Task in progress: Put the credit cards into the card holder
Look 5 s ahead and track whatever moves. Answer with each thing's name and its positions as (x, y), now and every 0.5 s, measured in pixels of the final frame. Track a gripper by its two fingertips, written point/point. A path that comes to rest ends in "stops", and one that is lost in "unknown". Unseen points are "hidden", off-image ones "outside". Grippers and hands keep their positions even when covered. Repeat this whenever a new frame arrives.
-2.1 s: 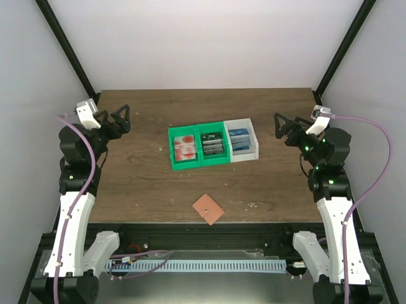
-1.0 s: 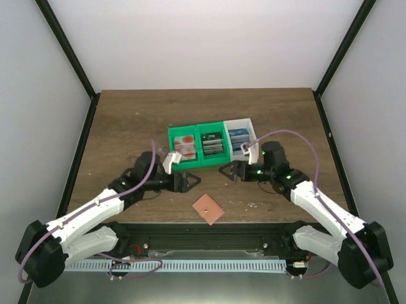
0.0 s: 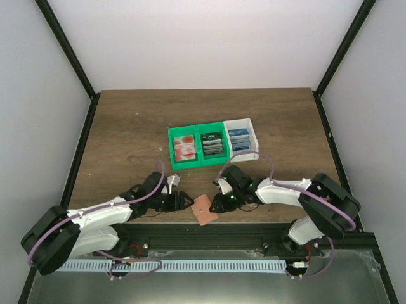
pink leather card holder: (204, 210) (206, 200) (209, 190) (208, 190) (208, 190) (207, 191) (206, 190) (207, 190) (208, 190) stops
robot's left gripper: (184, 204)/(194, 202) (184, 202)/(194, 200) (189, 200)/(198, 198) (202, 191)/(210, 191) (200, 191)/(208, 191) (200, 189)/(208, 191) (198, 187)/(204, 188) (190, 183)/(194, 184) (186, 188)/(192, 188) (193, 189)/(196, 189) (200, 186)/(200, 186)
robot's right gripper: (210, 211)/(214, 210) (212, 201)/(212, 201) (213, 192)/(219, 193) (211, 193)/(218, 193) (214, 194)/(217, 194) (214, 194)/(215, 194) (213, 192)/(214, 192) (215, 193)/(215, 193) (214, 191)/(221, 192) (210, 190)/(219, 190) (207, 187)/(221, 187)

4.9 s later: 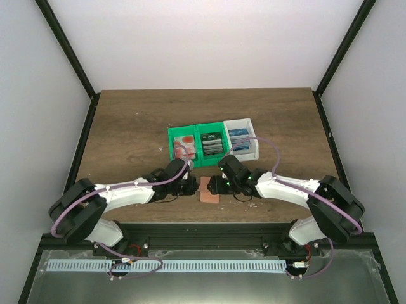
pink leather card holder: (210, 190) (212, 190) (212, 190) (213, 190) (210, 189) (211, 189) (214, 189) (217, 189) stops
robot's right gripper: (208, 187)/(221, 187) (204, 185)/(219, 186) (206, 186)/(220, 187) (212, 186)/(225, 187) (213, 183)/(230, 183) (210, 184)/(227, 184) (207, 185)/(225, 185) (223, 189)/(240, 189) (222, 184)/(239, 183) (215, 177)/(223, 176) (209, 189)/(222, 187)

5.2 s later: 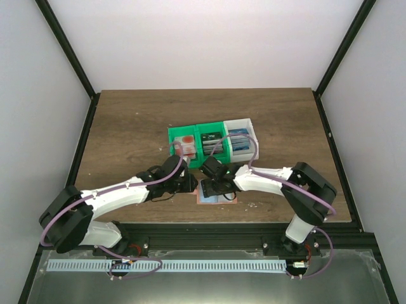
robot's left gripper: (191, 183)/(198, 183) (186, 179)/(194, 178) (184, 174)/(192, 172) (169, 162)/(181, 158) (170, 160)/(178, 156) (173, 154)/(177, 152) (158, 146)/(163, 142) (150, 150)/(155, 146) (149, 151)/(154, 147) stops
robot's right gripper: (204, 191)/(220, 188) (204, 189)/(222, 186) (205, 173)/(222, 171) (210, 130)/(227, 125) (186, 135)/(195, 124) (183, 142)/(186, 127) (181, 146)/(182, 131) (181, 145)/(181, 135) (182, 142)/(182, 136) (180, 138)/(181, 136) (180, 143)/(181, 140)

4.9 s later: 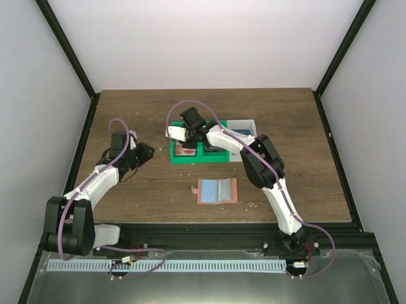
robot's left gripper: (148, 153)/(153, 149) (148, 154)/(153, 150) (148, 154)/(153, 150) (148, 154)/(153, 151) (148, 154)/(153, 151) (148, 154)/(153, 150) (148, 154)/(153, 150) (148, 153)/(153, 149) (149, 150)/(158, 146) (186, 133)/(196, 139) (186, 141)/(192, 147)
robot's right gripper: (180, 141)/(180, 138) (181, 147)/(181, 142) (180, 142)/(181, 132) (180, 142)/(180, 139) (179, 143)/(179, 142) (179, 144)/(179, 143) (180, 150)/(180, 149) (180, 148)/(181, 137) (178, 147)/(180, 137) (201, 138)/(209, 133) (220, 166)/(227, 167)

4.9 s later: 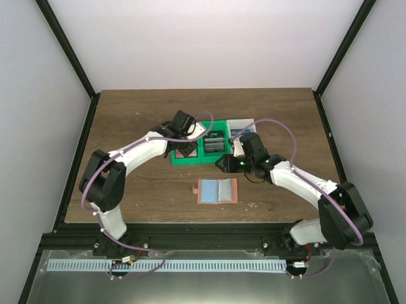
green and white card bins: (214, 142) (214, 142) (215, 137) (214, 134) stops
robot's left gripper: (186, 140)/(193, 147) (187, 140)/(192, 146) (188, 138)/(193, 146) (188, 132)/(195, 141) (181, 132)/(190, 142) (184, 137)/(188, 141) (183, 136)/(191, 145) (182, 135)/(192, 145) (187, 139)/(191, 142) (187, 140)/(188, 141) (186, 140)/(186, 140)
robot's right gripper: (216, 163)/(223, 163) (231, 167)/(238, 168) (240, 153)/(246, 155) (240, 141)/(246, 143) stops

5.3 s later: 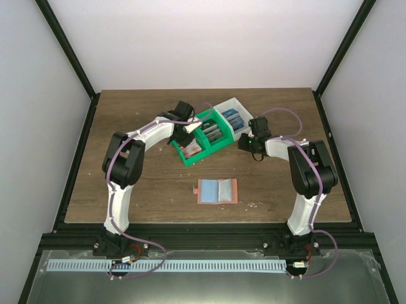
robot's left gripper: (185, 139)/(185, 139) (183, 137)/(183, 137) (180, 130)/(180, 130) (178, 128)/(179, 128) (178, 126)/(180, 128) (177, 125)/(182, 130) (177, 126)/(182, 132) (176, 126)/(182, 133) (176, 128)/(181, 134) (180, 130)/(181, 130) (180, 129)/(181, 131)

